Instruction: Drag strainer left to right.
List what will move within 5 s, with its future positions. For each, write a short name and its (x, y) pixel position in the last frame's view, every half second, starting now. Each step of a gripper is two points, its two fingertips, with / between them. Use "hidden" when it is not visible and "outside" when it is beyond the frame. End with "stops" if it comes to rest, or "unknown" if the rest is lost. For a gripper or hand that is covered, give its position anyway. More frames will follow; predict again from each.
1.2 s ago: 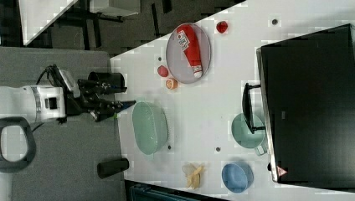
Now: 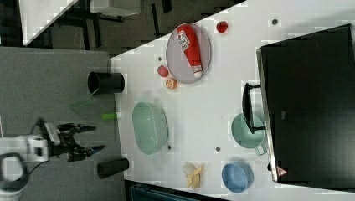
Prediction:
green oval strainer: (150, 128) (150, 128) (150, 128) (150, 128) (151, 127) (155, 127) (160, 126) (172, 125) (184, 124) (192, 121) (202, 119)
black robot gripper: (96, 128)/(105, 147) (115, 125)/(122, 144) (134, 121)/(139, 141) (152, 117)/(156, 139) (153, 113)/(156, 135) (157, 114)/(160, 136) (164, 114)/(166, 137) (178, 113)/(179, 137) (191, 112)/(192, 137) (200, 107)/(202, 132) (211, 102)/(212, 129)

